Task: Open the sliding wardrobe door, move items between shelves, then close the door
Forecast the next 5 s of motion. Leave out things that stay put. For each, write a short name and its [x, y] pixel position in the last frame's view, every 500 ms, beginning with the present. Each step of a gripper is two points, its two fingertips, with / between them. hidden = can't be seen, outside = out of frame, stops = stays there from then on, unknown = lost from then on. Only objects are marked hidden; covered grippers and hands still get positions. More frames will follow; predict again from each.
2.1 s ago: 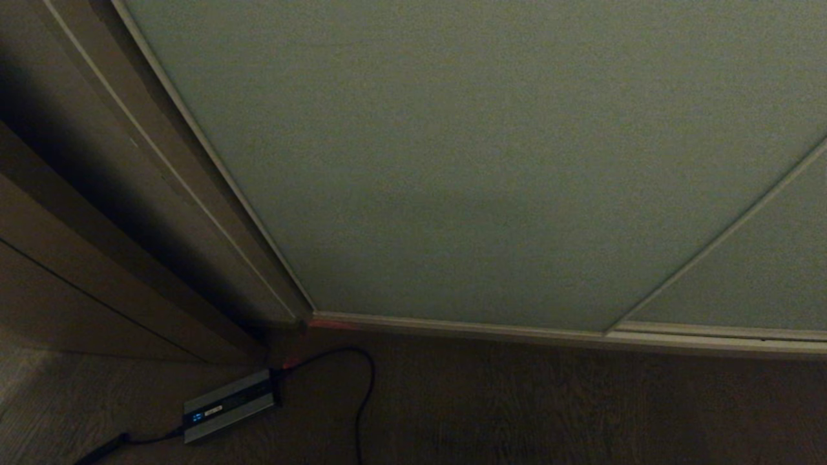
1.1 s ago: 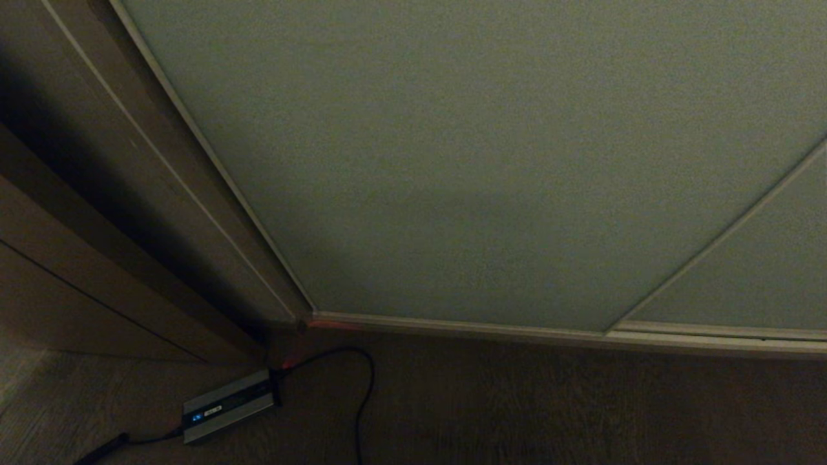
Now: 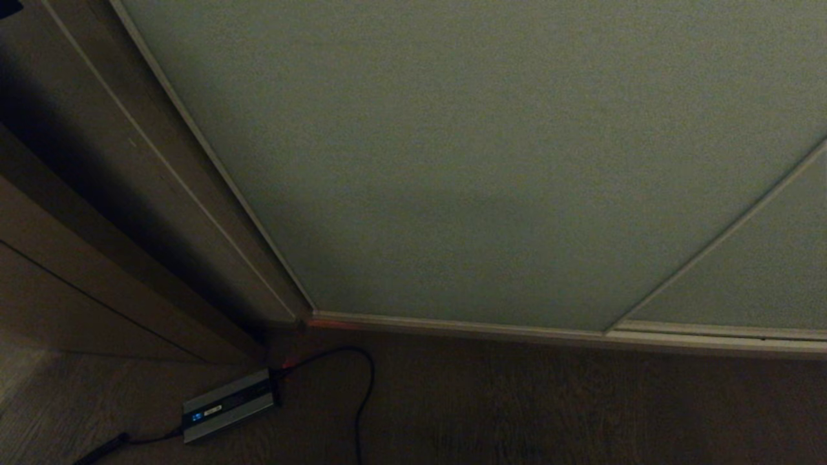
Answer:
frosted sliding wardrobe door: [470, 143] [470, 143] [470, 143] [470, 143] [470, 143] [473, 143] [476, 143] [483, 144] [505, 147] [553, 153] [619, 164]

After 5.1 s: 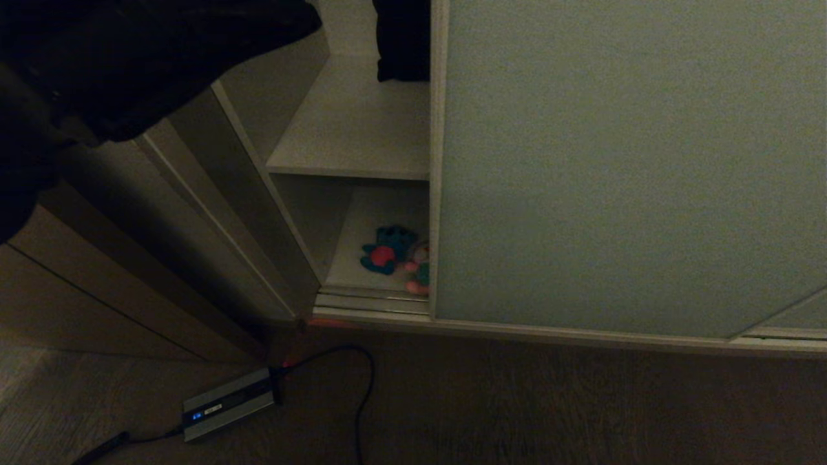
frosted sliding wardrobe door: [628, 165] [665, 183] [703, 200] [738, 218] [748, 241] [757, 263] [766, 282] [770, 276] [775, 270] [779, 261] [782, 253]
pink plush toy with green shirt: [428, 267] [428, 267] [428, 267] [428, 267] [428, 263] [428, 259] [428, 253] [429, 232] [429, 210] [429, 186] [430, 168]
robot's left gripper: outside [150, 1]/[152, 1] [78, 362]/[80, 362] outside outside stops

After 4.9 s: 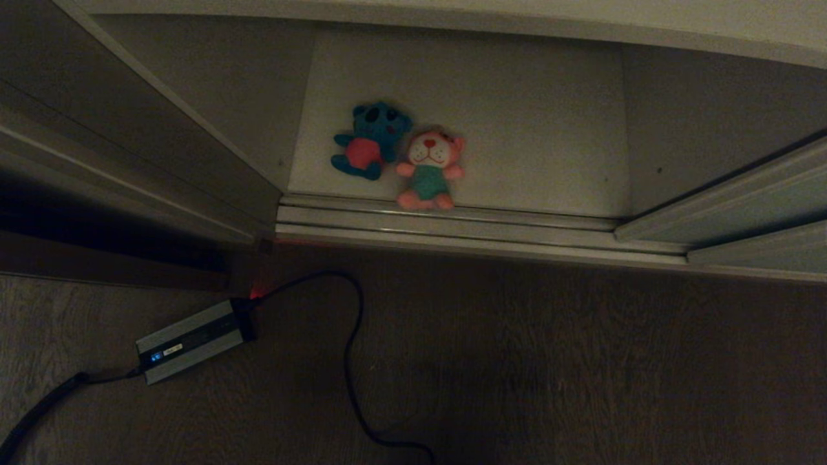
robot's left gripper: outside outside [82, 396]/[83, 396] [261, 331]/[262, 331] [345, 292]/[346, 292] [369, 238]/[389, 241] [383, 231]/[424, 232] [387, 211]/[434, 211] [382, 200]/[432, 203] [391, 201]/[429, 203] [411, 201]/[411, 201]

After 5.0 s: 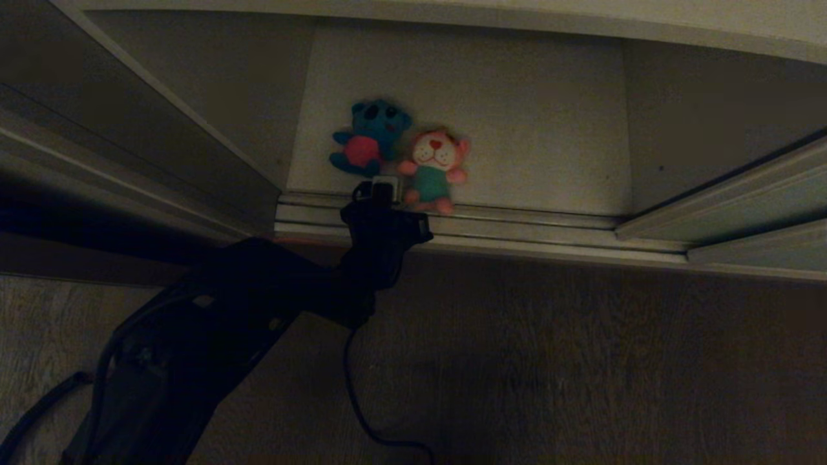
frosted sliding wardrobe door: [782, 253] [782, 253] [782, 253] [782, 253] [782, 253] [782, 253] [782, 253] [782, 253] [780, 256] [775, 265] [770, 272]
pink plush toy with green shirt: [434, 171] [428, 161] [430, 159] [431, 173] [422, 190] [408, 208] [382, 237] [304, 299] [223, 316] [220, 310] [207, 266]
robot's left gripper: [411, 201]/[411, 201] [406, 183]/[407, 183] [411, 179]/[412, 179] [409, 193]/[410, 193] [394, 203]/[395, 203] [376, 214]/[377, 214] [342, 265]/[343, 265] [236, 316]/[237, 317] [111, 355]/[112, 356] [104, 351]/[104, 351] [94, 305]/[94, 306]

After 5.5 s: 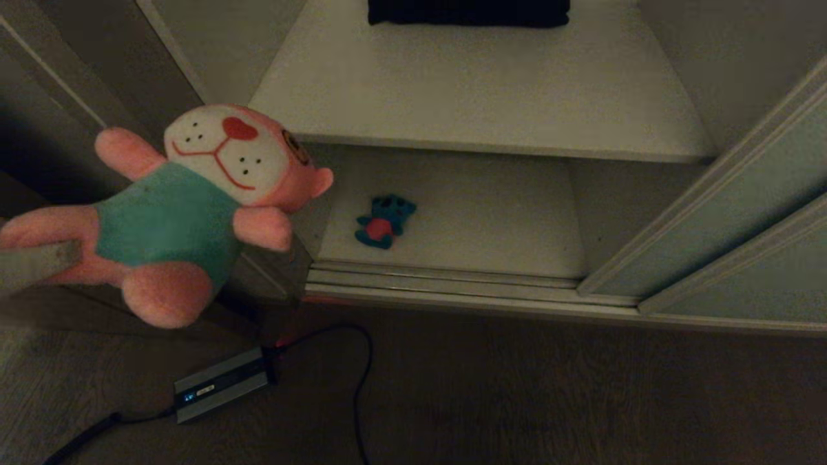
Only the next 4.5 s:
pink plush toy with green shirt: [186, 207] [197, 123] [241, 66] [316, 62] [347, 84] stops
robot's left gripper: [67, 240]/[68, 240] [79, 163]/[80, 163] [176, 72]/[177, 72] [295, 81]/[296, 81] [328, 106]/[329, 106] [320, 112]/[338, 110] [291, 70]/[337, 63] [266, 78]/[319, 70] [174, 231]/[176, 231] [164, 445]/[165, 445]

